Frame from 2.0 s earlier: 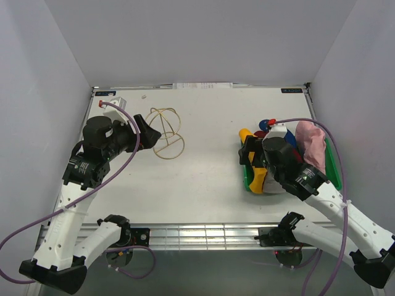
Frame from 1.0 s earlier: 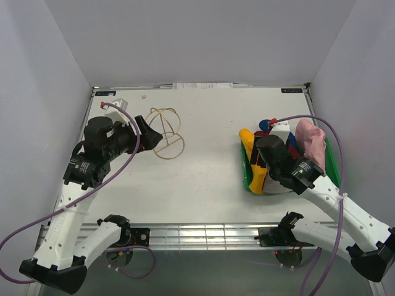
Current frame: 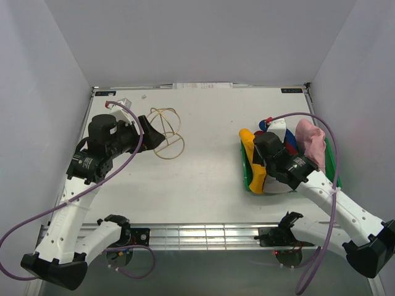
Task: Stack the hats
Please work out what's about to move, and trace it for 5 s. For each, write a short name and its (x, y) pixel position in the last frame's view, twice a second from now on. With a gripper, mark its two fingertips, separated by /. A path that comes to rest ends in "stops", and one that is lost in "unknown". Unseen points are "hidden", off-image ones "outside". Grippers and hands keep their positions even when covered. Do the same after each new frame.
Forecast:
yellow bucket hat: (254, 160) (254, 160) (254, 160) (250, 152) (223, 127) (192, 101) (166, 95) (161, 101) (158, 100) (158, 105) (160, 118)
robot's left gripper: (147, 139)/(164, 136) (147, 140)/(164, 137) (148, 141)/(166, 137) (148, 140)/(166, 137) (147, 133)/(164, 129) (138, 104)/(153, 98) (133, 95)/(148, 89) (131, 94)/(146, 88) (130, 93)/(146, 87) (130, 93)/(146, 87) (132, 97)/(148, 91)
robot's right gripper: (258, 153)/(272, 153) (261, 153)/(271, 153) (263, 152)/(271, 152) (259, 143)/(259, 143) (242, 115)/(242, 115) (196, 86)/(196, 86) (166, 78)/(166, 78) (156, 88)/(156, 88) (156, 86)/(156, 86) (156, 85)/(156, 85) (157, 100)/(157, 100)

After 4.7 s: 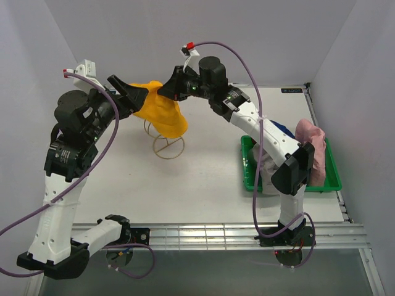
yellow bucket hat: (158, 109) (161, 122) (164, 128) (174, 126) (174, 125) (172, 125) (169, 126) stops
robot's left gripper: (131, 95)/(146, 88) (133, 99)/(148, 92) (134, 107)/(150, 100) (138, 110)/(154, 102) (138, 108)/(154, 100) (139, 108)/(155, 100) (139, 108)/(155, 101) (139, 110)/(156, 102) (145, 110)/(162, 104) (152, 115)/(168, 111) (152, 117)/(168, 112)
robot's right gripper: (158, 91)/(158, 91) (156, 104)/(156, 104) (154, 117)/(160, 114) (153, 119)/(168, 112) (169, 101)/(183, 97) (176, 111)/(185, 110) (181, 115)/(184, 115) (179, 110)/(188, 110) (221, 112)/(235, 112) (256, 160)/(272, 160) (258, 162)/(276, 162)

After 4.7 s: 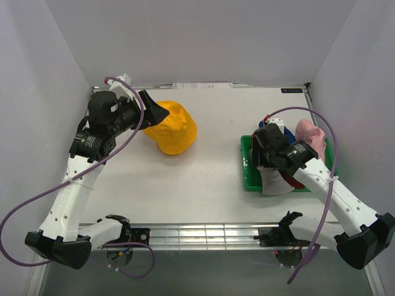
grey bucket hat: (270, 171) (270, 170) (252, 149) (225, 119) (209, 103) (200, 92) (200, 92) (196, 93) (182, 101) (173, 107) (168, 112)
robot's left gripper: (152, 116)/(168, 111) (153, 119)/(169, 114) (153, 121)/(169, 117) (157, 121)/(171, 116) (176, 121)/(181, 109) (180, 102)/(180, 89) (183, 87)/(183, 81) (182, 83)/(182, 83) (166, 87)/(166, 87) (149, 96)/(149, 96) (140, 104)/(140, 104)
robot's right gripper: (257, 160)/(275, 160) (262, 161)/(273, 161) (253, 140)/(253, 140) (237, 112)/(237, 112) (216, 86)/(216, 86) (211, 79)/(211, 79) (210, 80)/(210, 80) (206, 82)/(206, 82) (188, 95)/(188, 95) (183, 101)/(183, 101) (173, 106)/(174, 106)

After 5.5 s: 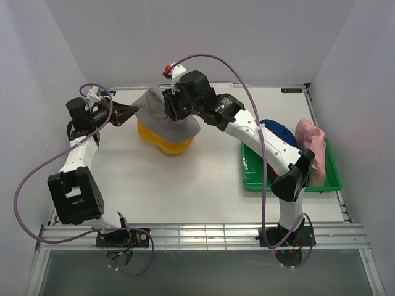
grey bucket hat: (165, 116) (165, 119) (165, 120) (164, 120) (164, 121) (164, 121) (164, 121) (165, 123) (167, 126) stops
robot's left gripper: (137, 108)/(137, 108) (137, 111)/(137, 111) (136, 112)/(136, 112) (136, 115)/(136, 115) (136, 117)/(136, 117) (136, 117)/(136, 117) (136, 117)/(136, 117) (138, 120)/(138, 120) (140, 128)/(140, 128) (141, 130)/(141, 130) (136, 130)/(140, 121)
robot's right gripper: (166, 112)/(172, 108) (162, 117)/(174, 110) (180, 104)/(195, 100) (188, 104)/(197, 109) (184, 105)/(191, 112) (185, 108)/(190, 115) (186, 111)/(186, 112) (189, 117)/(189, 117) (191, 127)/(191, 127) (192, 125)/(192, 125) (194, 124)/(194, 124)

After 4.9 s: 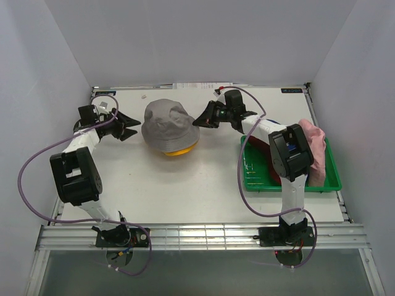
robot's left gripper: (137, 131)/(140, 123) (141, 139)/(143, 132) (155, 151)/(158, 143) (159, 150)/(161, 142) (158, 149)/(158, 149) (156, 148)/(156, 148) (154, 148)/(154, 148) (152, 145)/(152, 145) (148, 146)/(150, 142) (144, 141)/(149, 135) (143, 133)/(150, 126)
robot's right gripper: (193, 124)/(193, 124) (194, 126)/(194, 126) (193, 132)/(193, 132) (193, 132)/(193, 132) (193, 133)/(193, 133) (193, 136)/(193, 136) (194, 138)/(194, 138) (195, 141)/(195, 141) (196, 143)/(199, 143) (204, 136)/(212, 137) (255, 126)/(273, 125)

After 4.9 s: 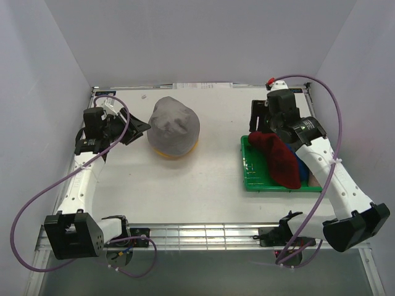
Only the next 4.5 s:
dark red bucket hat: (278, 158) (278, 158) (277, 158) (267, 151) (245, 127) (229, 111) (225, 108) (222, 106) (219, 104) (210, 99)
blue bucket hat: (286, 147) (286, 147) (286, 147) (281, 149) (272, 150) (267, 150) stops
robot's left gripper: (143, 133)/(150, 126) (145, 134)/(152, 127) (146, 136)/(153, 129) (146, 137)/(153, 130) (147, 134)/(154, 126) (174, 124)/(178, 120) (204, 121)/(210, 117) (208, 115)/(212, 111) (207, 109)/(208, 108) (199, 99)/(199, 99)
robot's right gripper: (251, 123)/(267, 123) (265, 139)/(285, 136) (266, 145)/(280, 143) (268, 139)/(268, 139) (258, 116)/(258, 116) (235, 94)/(235, 94) (228, 86)/(228, 86) stops

